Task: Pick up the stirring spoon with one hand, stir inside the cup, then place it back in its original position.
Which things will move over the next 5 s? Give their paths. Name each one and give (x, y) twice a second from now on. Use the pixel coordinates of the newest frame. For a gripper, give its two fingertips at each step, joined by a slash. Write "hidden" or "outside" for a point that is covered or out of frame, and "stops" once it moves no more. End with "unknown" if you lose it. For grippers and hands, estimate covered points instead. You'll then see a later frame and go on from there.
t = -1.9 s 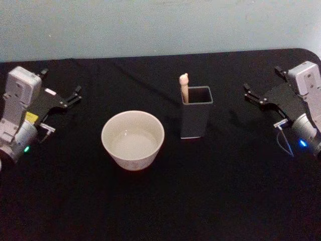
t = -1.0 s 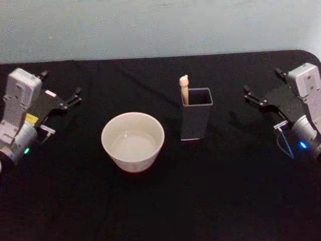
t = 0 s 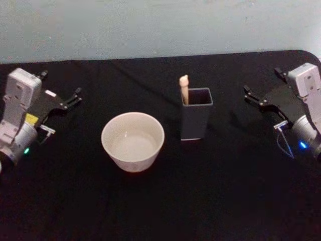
robot's right gripper: (247, 85)/(276, 68) (247, 85)/(276, 68) (247, 82)/(276, 66) (239, 73)/(269, 57) (219, 76)/(245, 58) (201, 89)/(223, 69) (186, 90)/(207, 69) (176, 89)/(196, 69) (171, 90)/(191, 71) stops

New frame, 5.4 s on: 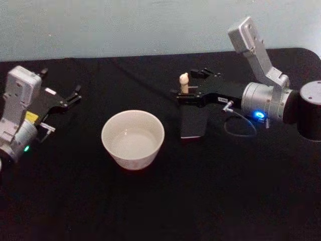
spoon with cream handle: (186, 101) (186, 101) (186, 101) (186, 99) (187, 92) (189, 76) (193, 61) (194, 51) (181, 51) (158, 63) (140, 85)
robot's right gripper: (173, 91)/(192, 71) (173, 91)/(191, 72) (177, 86)/(187, 76) (181, 83)/(185, 79) (182, 78)/(186, 75) (188, 53)/(192, 49) (192, 40)/(196, 36) (195, 28)/(199, 24) (182, 29)/(187, 24) (154, 43)/(158, 38) (139, 70)/(143, 64)

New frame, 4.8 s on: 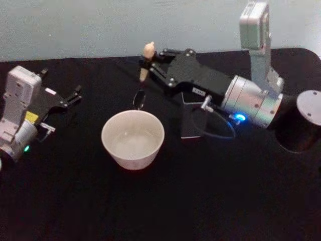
spoon with cream handle: (143, 74) (142, 99) (140, 115) (137, 125) (139, 123) (145, 126) (142, 131) (139, 136) (134, 129) (139, 124) (146, 122)
robot's right gripper: (142, 58)/(146, 53) (139, 85)/(142, 79) (139, 105)/(142, 99) (134, 110)/(137, 104) (135, 107)/(139, 102) (145, 110)/(148, 105) (149, 115)/(152, 109) (137, 122)/(140, 117) (128, 114)/(132, 109) (137, 107)/(140, 102) (145, 106)/(149, 100)

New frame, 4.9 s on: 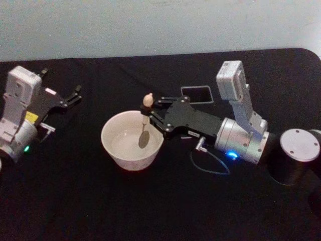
spoon with cream handle: (146, 120) (147, 128) (138, 134) (139, 131) (143, 126) (147, 122) (144, 130) (132, 128) (130, 122) (136, 116) (143, 120)
robot's right gripper: (143, 106)/(147, 100) (146, 114)/(150, 108) (135, 122)/(139, 116) (129, 116)/(132, 110) (135, 105)/(139, 99) (144, 107)/(148, 102) (141, 115)/(144, 109) (129, 111)/(132, 106) (126, 105)/(130, 100) (134, 100)/(137, 95) (140, 104)/(143, 99)

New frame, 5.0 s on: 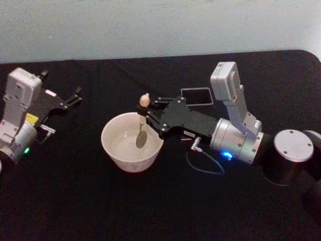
spoon with cream handle: (143, 120) (149, 92) (160, 75) (179, 71) (197, 68) (204, 73) (201, 90) (199, 101) (199, 102) (195, 102) (191, 102)
robot's right gripper: (140, 104)/(143, 99) (145, 80)/(149, 75) (163, 41)/(168, 36) (192, 33)/(197, 28) (204, 47)/(209, 42) (205, 56)/(210, 52) (200, 75)/(205, 71) (197, 85)/(202, 81) (198, 86)/(202, 82) (193, 88)/(206, 77) (187, 93)/(211, 73)

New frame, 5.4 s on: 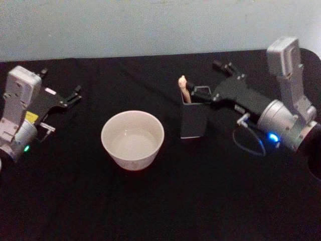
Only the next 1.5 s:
robot's right gripper: (190, 80)/(216, 60) (225, 60)/(256, 47) (227, 76)/(257, 65) (227, 75)/(257, 64)

